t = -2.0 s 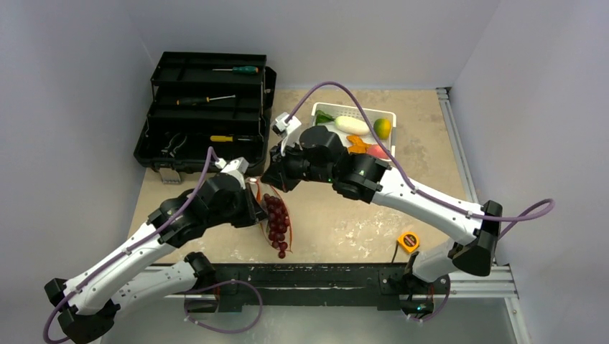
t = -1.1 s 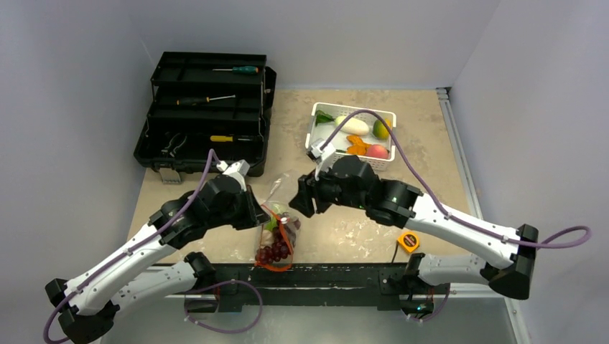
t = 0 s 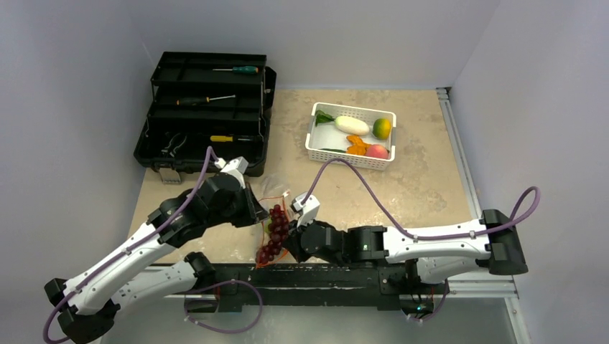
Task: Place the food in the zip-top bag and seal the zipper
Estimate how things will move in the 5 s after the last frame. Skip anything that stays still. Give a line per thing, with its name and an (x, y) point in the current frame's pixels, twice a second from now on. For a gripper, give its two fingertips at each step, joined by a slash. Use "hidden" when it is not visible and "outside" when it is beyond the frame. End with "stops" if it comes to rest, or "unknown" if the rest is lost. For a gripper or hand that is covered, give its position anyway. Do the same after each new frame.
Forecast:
bunch of dark red grapes: (275, 234) (266, 216) (262, 211) (260, 216) stops
green and white cabbage: (269, 226) (283, 222) (284, 224) (281, 234) stops
knobbly orange food piece: (359, 146) (359, 146) (359, 146) (359, 146) hidden (359, 146) (359, 146) (359, 146) (359, 146) (358, 143) (346, 140)
robot's left gripper: (268, 214)/(268, 214) (256, 216)/(256, 216) (253, 211)/(253, 211) (251, 215)/(251, 215) (251, 215)/(251, 215) stops
robot's right gripper: (282, 243)/(282, 243) (277, 201)/(277, 201) (273, 196)/(273, 196) (270, 202)/(270, 202) (273, 172)/(282, 165) (327, 120)/(347, 118) (332, 138)/(350, 133) (344, 145)/(361, 142) (350, 146)/(357, 146) (352, 135)/(352, 135) (347, 127)/(347, 127)

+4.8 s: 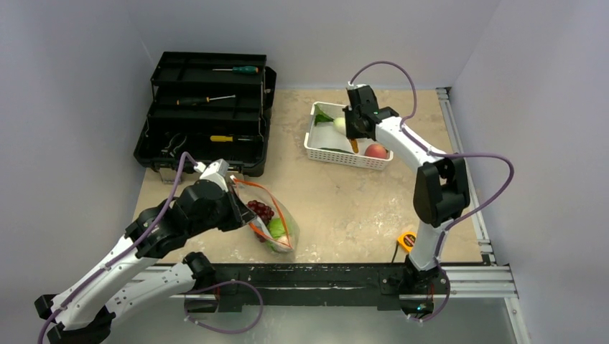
knobbly orange food piece: (356, 141) (325, 139) (292, 164) (268, 191) (264, 201) (270, 211) (275, 217) stops
robot's right gripper: (350, 134)/(350, 134) (327, 129)/(328, 129) (293, 160)/(294, 160) (269, 191)/(269, 190) (263, 201)/(264, 201) (264, 203)/(266, 200) (262, 205)/(272, 194) (283, 160)/(300, 150) (337, 121)/(358, 120) (351, 144)/(371, 144) (361, 144)/(383, 146)

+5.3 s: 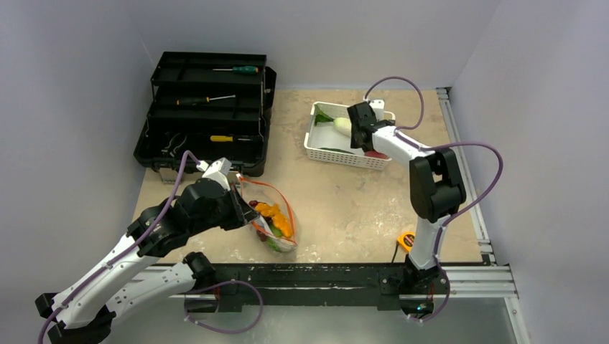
pink peach: (376, 152) (374, 151) (360, 139) (340, 143) (309, 161) (280, 186) (270, 199) (274, 200) (275, 202) (282, 214) (287, 226)
robot's right gripper: (363, 144)/(385, 147) (362, 149)/(380, 150) (357, 126)/(376, 129) (331, 141)/(346, 141) (302, 162)/(313, 156) (275, 186)/(282, 173) (260, 207)/(272, 193) (265, 207)/(280, 192) (266, 206)/(281, 190) (264, 207)/(281, 189) (264, 205)/(282, 185)

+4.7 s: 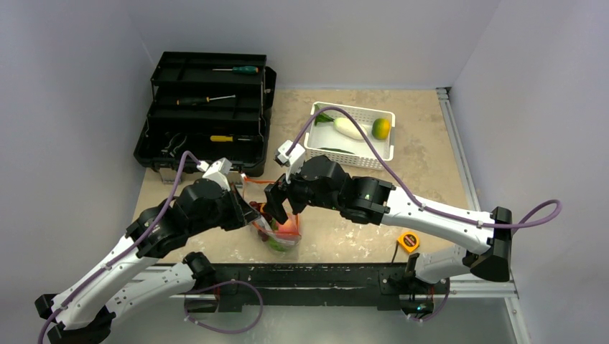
white radish with green leaves: (344, 124) (344, 124) (344, 124) (344, 124) (342, 124) (341, 122) (338, 87) (266, 124) (247, 166) (251, 182) (255, 192)
robot's right gripper: (263, 208)/(281, 188) (269, 191)/(288, 170) (311, 121)/(337, 113) (334, 127)/(355, 119) (341, 130)/(358, 120) (343, 131)/(355, 124) (338, 102)/(353, 97) (270, 152)/(279, 142) (250, 197)/(258, 187) (252, 210)/(265, 201) (262, 218)/(277, 207)

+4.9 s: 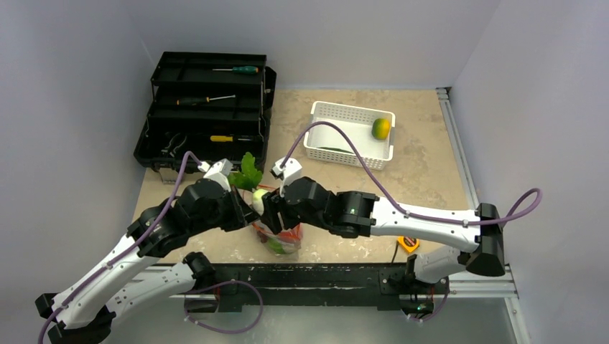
white radish with green leaves: (255, 193) (253, 189) (262, 202) (263, 207) (264, 212) (265, 214) stops
robot's right gripper: (263, 219)/(277, 208) (261, 214)/(275, 203) (259, 217)/(276, 203) (258, 215)/(264, 209) (256, 216)/(259, 214) (274, 175)/(284, 169) (321, 123)/(338, 119) (329, 143)/(341, 138) (326, 151)/(336, 144) (330, 140)/(340, 135) (337, 130)/(350, 125)

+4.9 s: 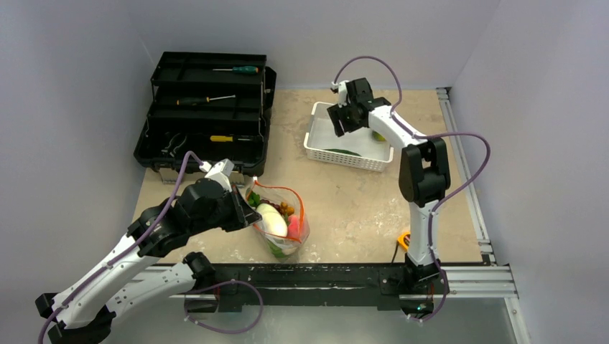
dark green cucumber: (340, 154) (339, 154) (340, 154) (341, 155) (341, 156) (340, 157) (337, 155) (340, 152) (341, 150) (339, 140) (326, 126)
robot's right gripper: (336, 133)/(349, 127) (338, 146)/(350, 138) (336, 152)/(344, 146) (341, 143)/(353, 139) (346, 149)/(358, 137) (343, 153)/(349, 139) (342, 148)/(349, 135) (337, 146)/(344, 131) (340, 158)/(345, 147) (340, 145)/(342, 142) (323, 134)/(328, 130)

